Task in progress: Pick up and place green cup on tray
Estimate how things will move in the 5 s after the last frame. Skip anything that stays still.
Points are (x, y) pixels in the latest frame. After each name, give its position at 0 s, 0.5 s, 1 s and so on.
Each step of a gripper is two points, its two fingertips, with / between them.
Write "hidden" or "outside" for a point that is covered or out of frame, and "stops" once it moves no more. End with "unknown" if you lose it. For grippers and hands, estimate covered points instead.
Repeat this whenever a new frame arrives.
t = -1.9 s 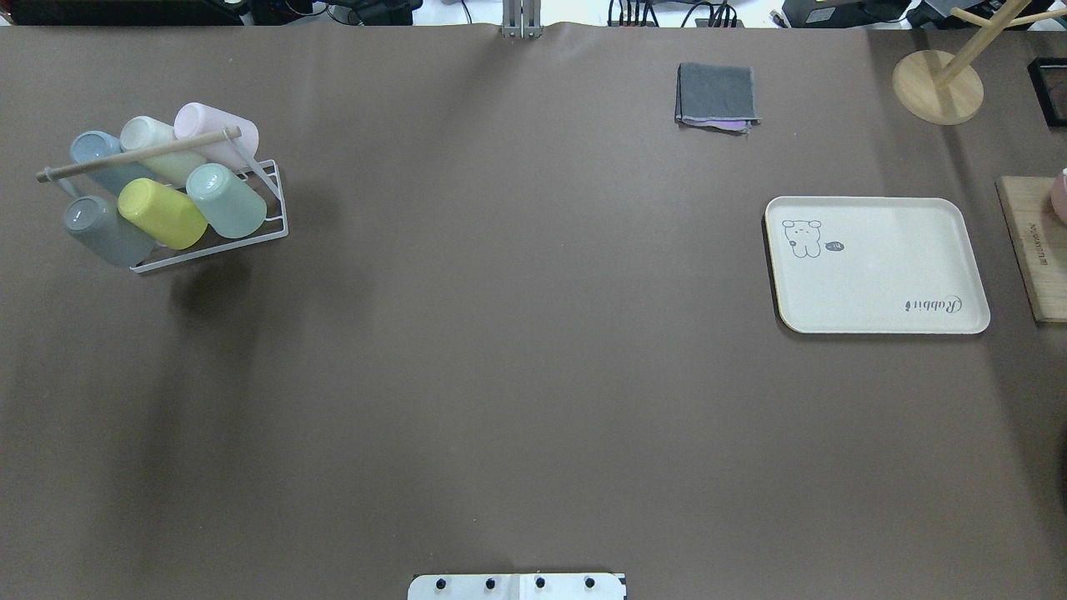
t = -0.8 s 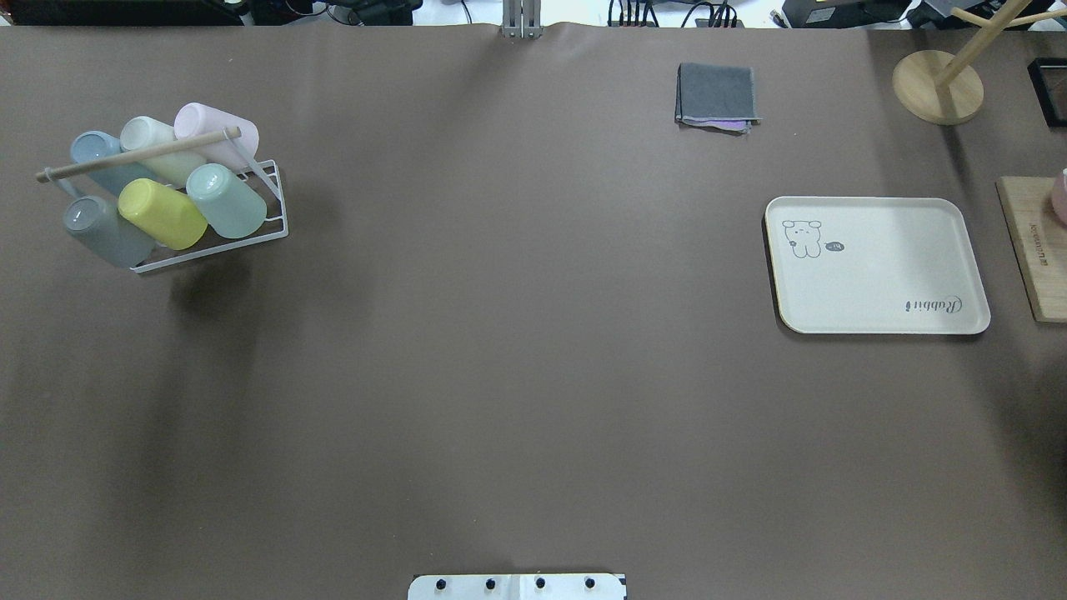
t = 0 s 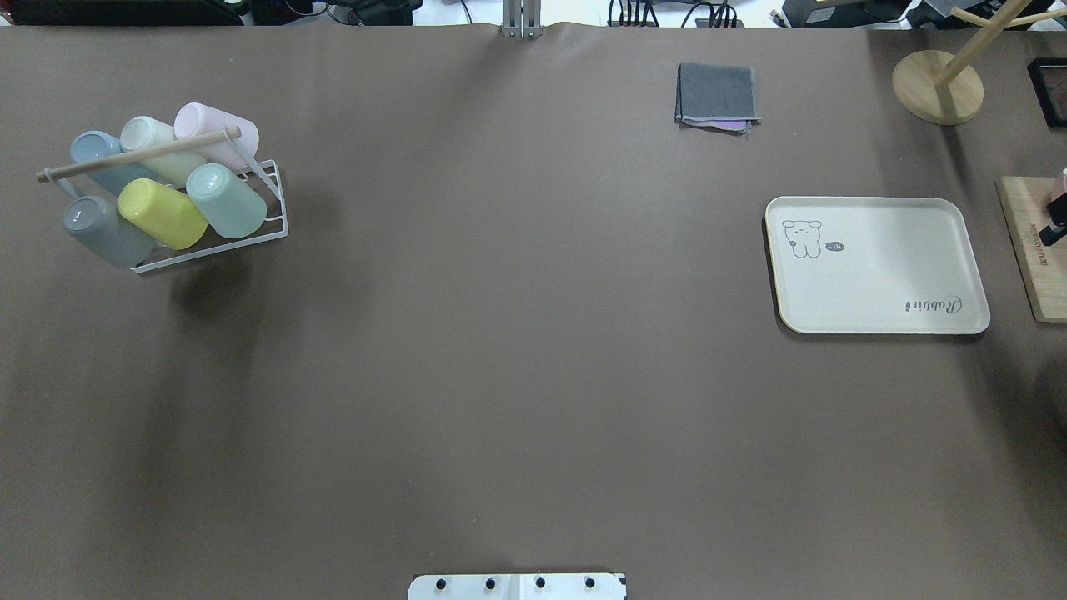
robot's left gripper: outside outside outside outside outside outside outside outside (42, 233)/(98, 283) (109, 229)/(144, 299) (167, 225)/(163, 300)
robot's right gripper: (1039, 245)/outside (1013, 242)/outside (994, 241)/(1056, 247) (977, 251)/(1036, 258) (961, 265)/(1015, 270) (954, 274)/(1002, 277) (953, 279)/(994, 281) (959, 283)/(989, 284) (966, 287)/(985, 288) (972, 286)/(976, 286) (972, 279)/(975, 279)

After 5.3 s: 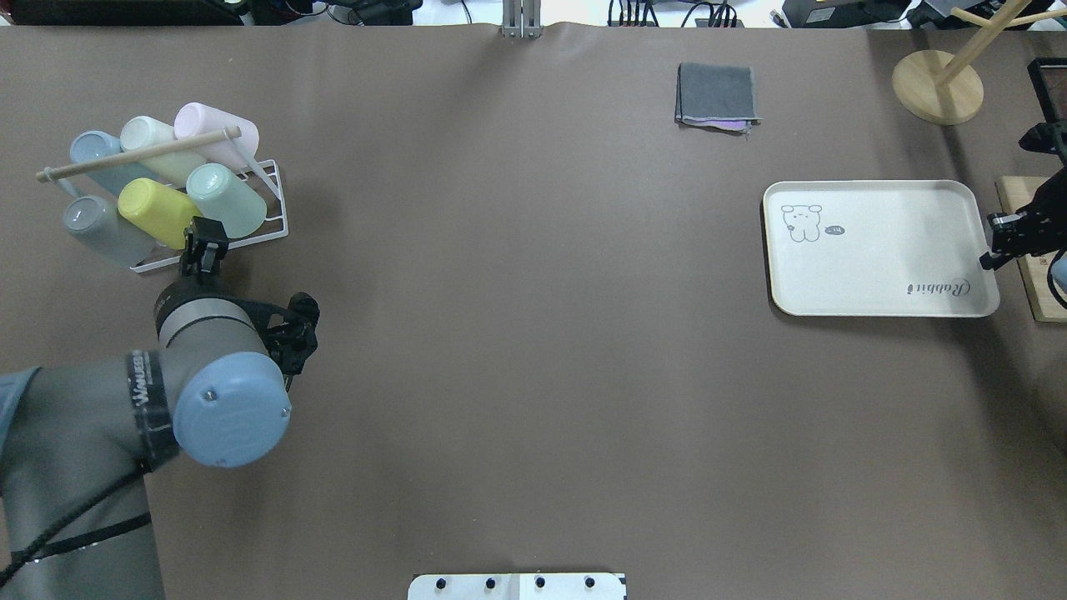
white rectangular tray: (879, 248) (886, 253) (877, 250) (813, 226) (697, 234) (577, 267) (505, 298) (475, 313) (462, 320) stops
robot's left gripper: (192, 238)/(173, 308) (193, 261)/(153, 319) (222, 263)/(174, 309) (237, 255)/(177, 292) (238, 236)/(177, 272) (249, 216)/(190, 249) (251, 200)/(193, 234) (252, 194)/(193, 226) (259, 194)/(199, 224) (252, 186)/(194, 215) (244, 180)/(192, 206)
robot's right gripper: (979, 270)/(983, 270) (996, 272)/(999, 272) (990, 274)/(993, 275) (935, 252)/(937, 253) (802, 253)/(805, 253) (682, 288)/(685, 288) (606, 321)/(609, 321) (573, 337)/(576, 338) (561, 341)/(570, 342) (574, 305)/(626, 314) (662, 263)/(716, 269)

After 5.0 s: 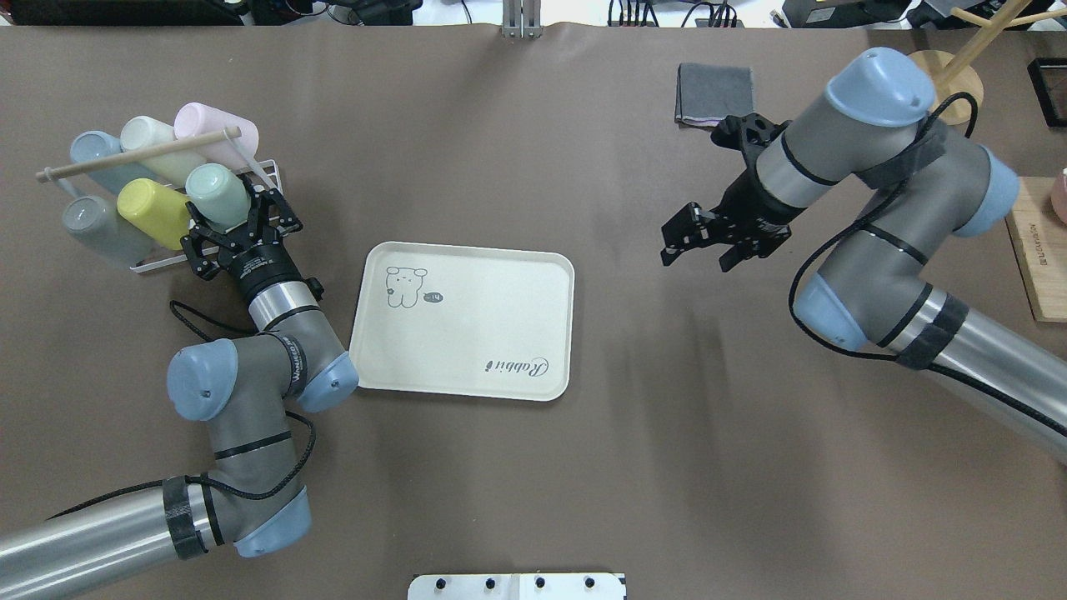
green cup: (223, 198) (203, 177) (179, 154) (217, 146) (274, 142) (376, 180) (464, 220) (484, 253) (480, 274) (476, 281) (477, 287)
robot's left gripper: (244, 180)/(192, 207) (235, 161)/(190, 184) (204, 139)/(157, 166) (206, 99)/(167, 134) (280, 107)/(269, 151) (369, 157)/(386, 205) (457, 199)/(484, 242) (480, 241)/(506, 281) (478, 266)/(503, 301) (474, 272)/(498, 305) (472, 279)/(497, 311)
robot's right gripper: (659, 264)/(713, 270) (799, 251)/(843, 242) (925, 256)/(969, 245) (1040, 244)/outside outside outside outside outside outside outside outside

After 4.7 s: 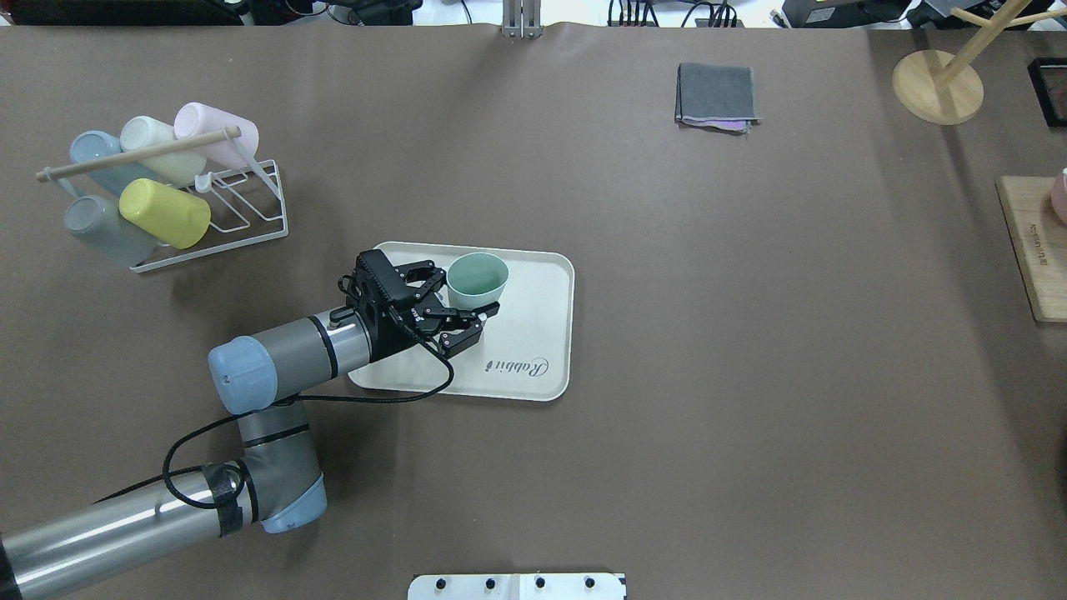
green cup: (475, 283) (478, 289) (472, 299) (467, 305) stops
robot's left gripper: (472, 275)/(497, 307) (474, 281)/(499, 313) (472, 278)/(503, 318) (455, 282)/(488, 327) (448, 282)/(481, 329) (450, 233)/(488, 282) (415, 129)/(466, 174) (328, 25)/(389, 65) outside outside/(5, 59) outside

